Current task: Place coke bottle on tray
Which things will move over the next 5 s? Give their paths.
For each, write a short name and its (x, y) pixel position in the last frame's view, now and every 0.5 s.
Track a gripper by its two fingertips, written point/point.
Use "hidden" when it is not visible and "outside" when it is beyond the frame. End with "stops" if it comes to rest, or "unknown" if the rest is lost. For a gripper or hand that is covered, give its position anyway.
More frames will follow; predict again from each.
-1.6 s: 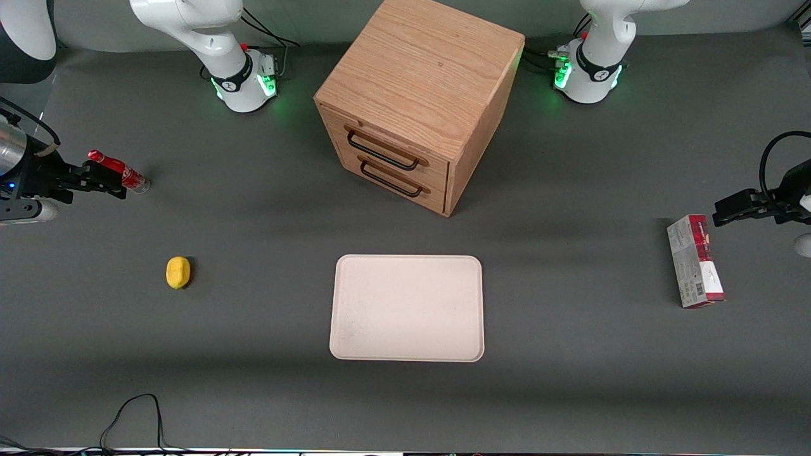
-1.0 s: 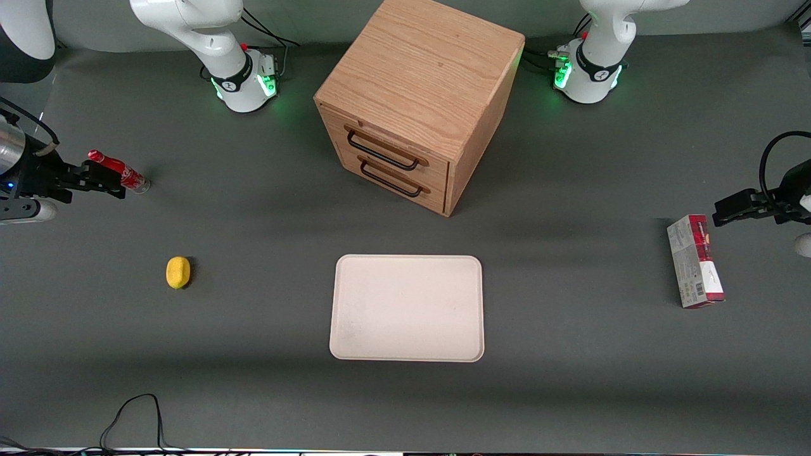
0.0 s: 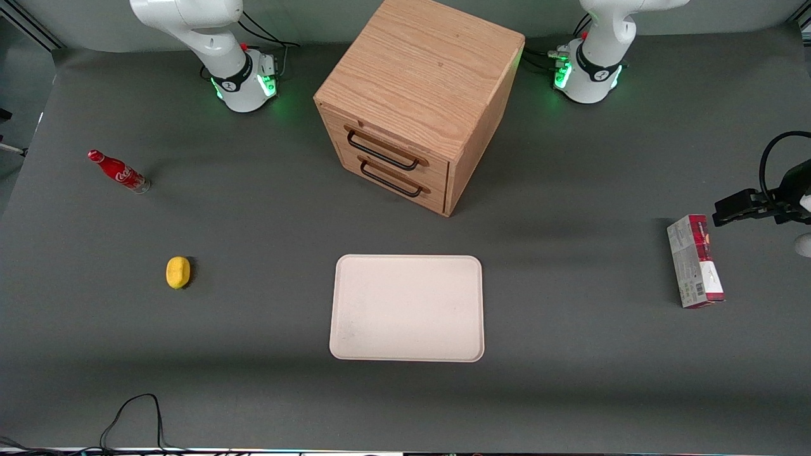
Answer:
red coke bottle: (120, 172) (120, 172) (120, 172) (120, 172) (120, 172) (120, 172) (120, 172) (120, 172) (108, 170) (22, 149) (119, 190)
gripper: outside outside/(14, 91) outside/(38, 110) (42, 150)/(78, 144) (79, 162)/(111, 157) (82, 165)/(115, 160) (99, 169)/(111, 167) (100, 169)/(110, 167) (79, 165)/(90, 163) outside outside

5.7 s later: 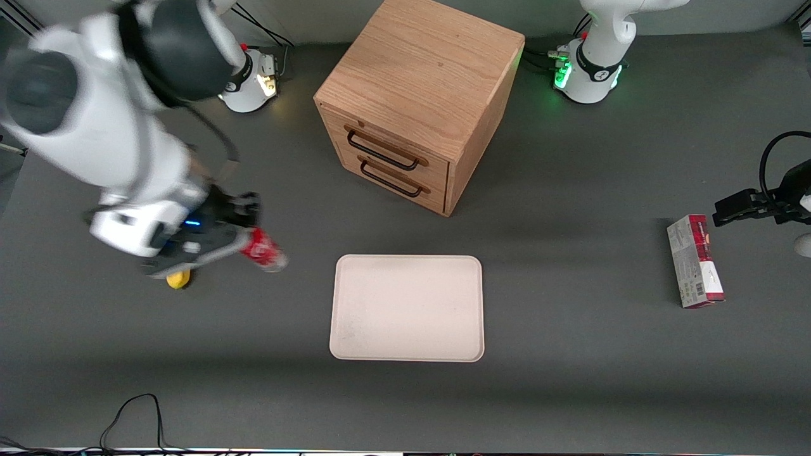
red coke bottle: (258, 247) (299, 274) (336, 304) (346, 315) stops
gripper: (232, 241)/(249, 235) (309, 255)/(324, 249) (319, 304)/(333, 299) (336, 314)/(349, 309) (337, 316)/(351, 311) (321, 318)/(361, 304) (274, 261)/(323, 244) (187, 213)/(240, 202) (97, 196)/(146, 191) (70, 193)/(118, 191) (64, 199)/(111, 198)

